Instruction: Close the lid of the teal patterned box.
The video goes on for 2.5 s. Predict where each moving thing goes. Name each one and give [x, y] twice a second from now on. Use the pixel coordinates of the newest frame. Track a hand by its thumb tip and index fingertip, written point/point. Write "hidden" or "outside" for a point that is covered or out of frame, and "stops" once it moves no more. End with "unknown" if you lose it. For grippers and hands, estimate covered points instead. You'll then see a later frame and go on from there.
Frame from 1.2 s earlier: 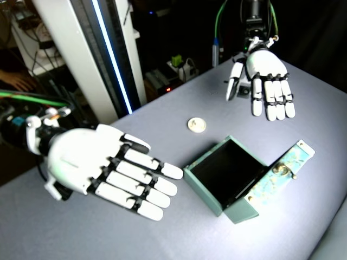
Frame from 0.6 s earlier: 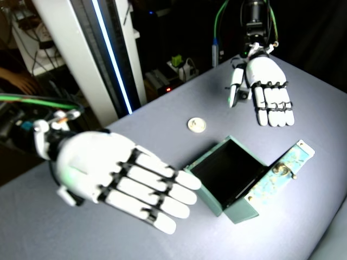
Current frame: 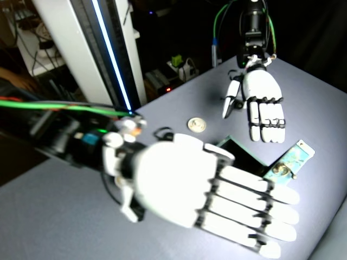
teal patterned box: [246, 178] [246, 178] [240, 172] [233, 169] [230, 170] [229, 171]
left robot hand: [233, 159]/[298, 199] [243, 167]/[301, 213] [239, 150]/[275, 178] [214, 135]/[252, 158] [190, 122]/[235, 146] [174, 122]/[214, 146]
right robot hand: [224, 117]/[255, 140] [222, 120]/[250, 144] [225, 120]/[252, 144] [225, 116]/[250, 137] [220, 111]/[243, 130] [228, 110]/[236, 115]

